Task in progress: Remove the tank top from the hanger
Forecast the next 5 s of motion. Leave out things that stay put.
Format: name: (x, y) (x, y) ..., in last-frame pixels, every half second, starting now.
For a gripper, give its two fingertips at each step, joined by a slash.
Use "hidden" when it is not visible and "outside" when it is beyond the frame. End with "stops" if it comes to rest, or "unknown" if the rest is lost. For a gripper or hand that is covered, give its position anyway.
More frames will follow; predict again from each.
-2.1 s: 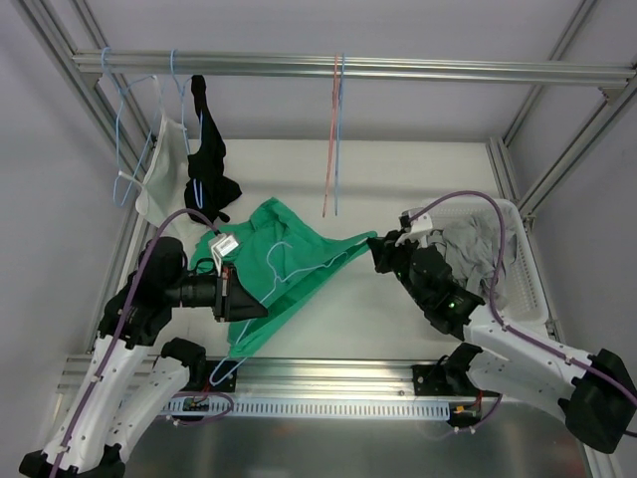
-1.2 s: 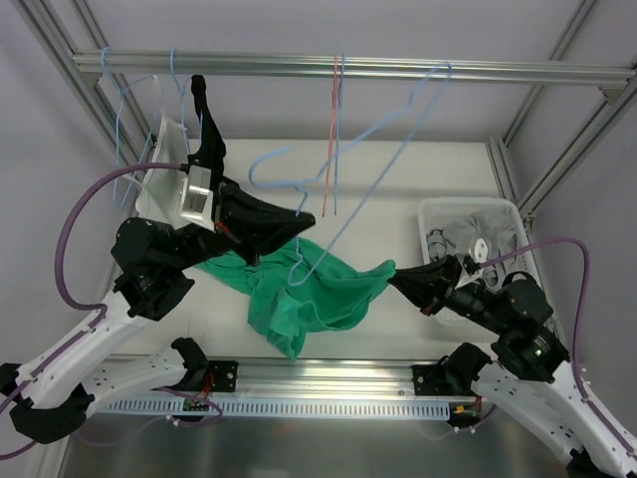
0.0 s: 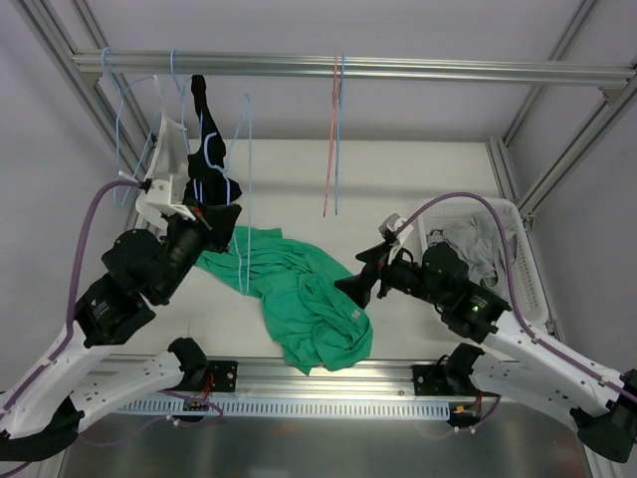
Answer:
green tank top: (296, 293) (296, 293) (296, 293) (296, 293) (296, 293) (296, 293) (296, 293) (294, 292) (300, 295) (334, 291) (404, 246)
light blue wire hanger: (235, 189) (284, 159) (304, 132) (316, 126) (321, 131) (323, 130) (324, 130) (324, 128) (328, 131) stops
robot's left gripper: (238, 204)/(239, 204) (290, 152)/(291, 153) (325, 123)/(326, 124) (321, 123)/(322, 123) (326, 131)/(328, 131) (237, 163)/(278, 160) (201, 222)/(241, 219) (190, 258)/(231, 260) (190, 263)/(229, 265) stops
robot's right gripper: (335, 282)/(356, 256) (349, 283)/(371, 258) (362, 288)/(385, 263) (361, 290)/(384, 266) (360, 290)/(383, 266) (333, 296)/(356, 275) (288, 289)/(310, 264) (280, 289)/(296, 262) (300, 299)/(301, 298) (335, 253)/(336, 252) (427, 197)/(429, 196)

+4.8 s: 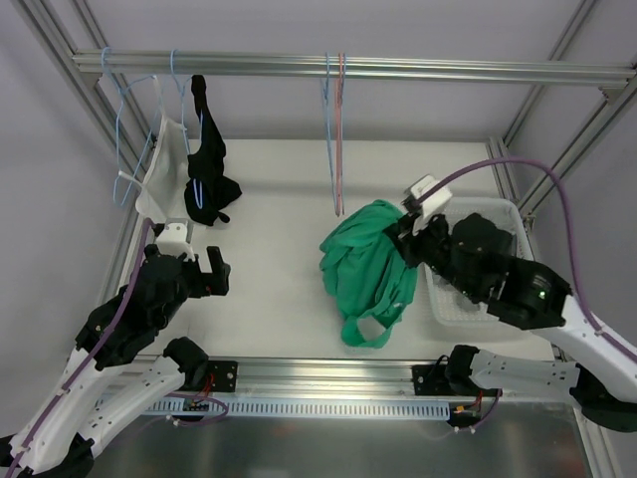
green tank top: (369, 267) (473, 203) (466, 251) (466, 261) stops
robot's left gripper: (188, 263)/(228, 265) (187, 263)/(227, 265) (186, 264)/(226, 266) (186, 264)/(225, 266) (186, 264)/(225, 266) (186, 262)/(226, 263) (179, 174)/(227, 171) (165, 131)/(209, 127) (183, 126)/(202, 124) (191, 123)/(193, 123) (195, 120)/(195, 120)
robot's right gripper: (388, 223)/(389, 222) (510, 151)/(513, 151) (484, 212)/(486, 212) (492, 263)/(493, 264) (487, 258)/(499, 271) (508, 223)/(533, 249) (465, 204)/(492, 218) (448, 208)/(474, 216) (443, 211)/(469, 216) stops

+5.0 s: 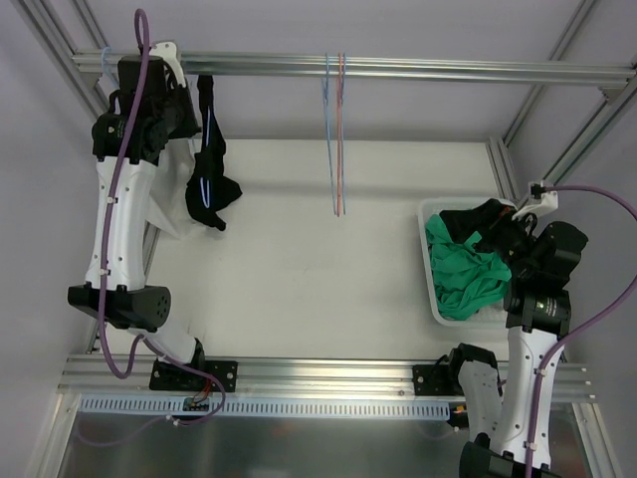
black tank top: (211, 172) (216, 171) (233, 205) (251, 247) (263, 279) (271, 281) (285, 282) (292, 285) (284, 288) (296, 302) (302, 301)
light blue wire hanger: (198, 128) (206, 129) (232, 194) (257, 259) (273, 303) (275, 305) (278, 305) (288, 288) (328, 220) (225, 120) (225, 174)
robot's left gripper: (194, 121)/(195, 120) (202, 122)/(202, 122) (216, 183)/(216, 183) (252, 278)/(252, 278) (264, 305)/(264, 305) (266, 308)/(266, 308) (268, 306)/(268, 307) (273, 302)/(273, 303) (303, 265)/(303, 266) (228, 165)/(229, 166) (220, 198)/(221, 198)
robot's right gripper: (443, 211)/(470, 215) (441, 212)/(467, 215) (397, 243)/(415, 225) (344, 274)/(359, 252) (312, 284)/(335, 269) (324, 271)/(328, 268) (343, 254)/(343, 254) (375, 245)/(375, 245) (338, 300)/(338, 300) (377, 296)/(377, 296) (349, 303)/(369, 289)

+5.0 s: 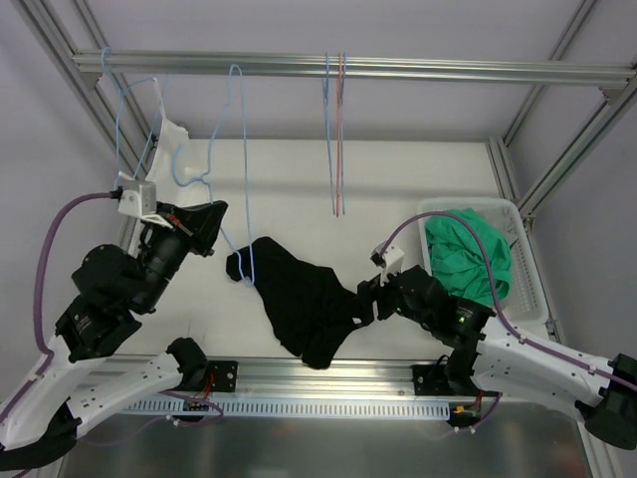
light blue wire hanger: (225, 174) (286, 177) (304, 128) (316, 127) (311, 127) (304, 122) (319, 120) (322, 117) (324, 119) (314, 130) (316, 131)
robot's left gripper: (224, 200)/(224, 200) (281, 183)/(282, 183) (301, 126)/(302, 126) (310, 125)/(311, 125) (307, 126)/(307, 126) (296, 124)/(297, 124) (311, 127)/(312, 127) (313, 118)/(314, 118) (318, 119)/(319, 119) (312, 120)/(325, 121) (288, 120)/(328, 124)
robot's right gripper: (348, 303)/(369, 288) (352, 296)/(378, 278) (360, 299)/(387, 280) (361, 301)/(387, 283) (359, 302)/(386, 284) (356, 301)/(382, 284) stops

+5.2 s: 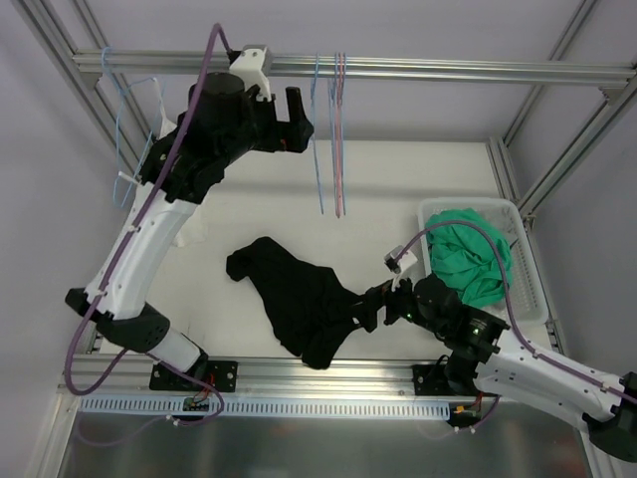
black tank top: (302, 301) (302, 301) (302, 301) (304, 307) (315, 293) (381, 269) (480, 205) (486, 256) (480, 271) stops
robot's left gripper: (271, 122)/(313, 127) (189, 204)/(231, 198) (167, 249)/(208, 243) (163, 263)/(205, 256) (166, 264)/(207, 258) (165, 265)/(207, 259) (163, 266)/(204, 259) (164, 266)/(204, 260) (165, 266)/(206, 260) (166, 265)/(207, 259) (162, 264)/(202, 253)
robot's right gripper: (349, 308)/(373, 290) (303, 303)/(327, 279) (268, 290)/(291, 266) (280, 294)/(284, 290) (310, 274)/(310, 274) (390, 239)/(390, 239) (508, 177)/(509, 177) (504, 214)/(504, 215) (473, 256)/(474, 256) (472, 239)/(494, 252) (477, 212)/(515, 226)

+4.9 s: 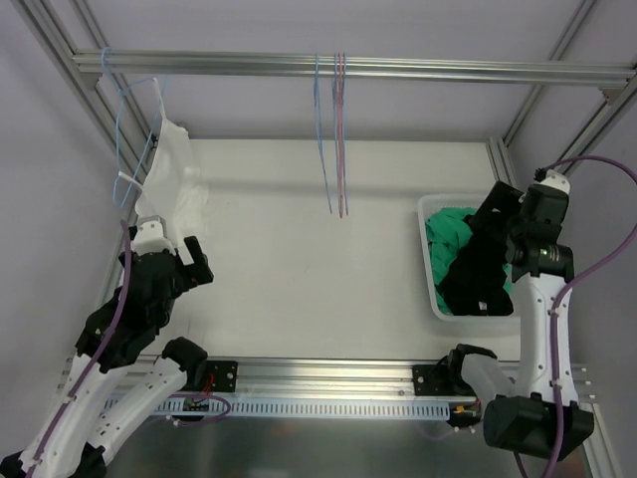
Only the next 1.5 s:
robot's right gripper: (480, 213)/(515, 230) (476, 245)/(522, 249) (469, 287)/(514, 289) (470, 282)/(515, 285)

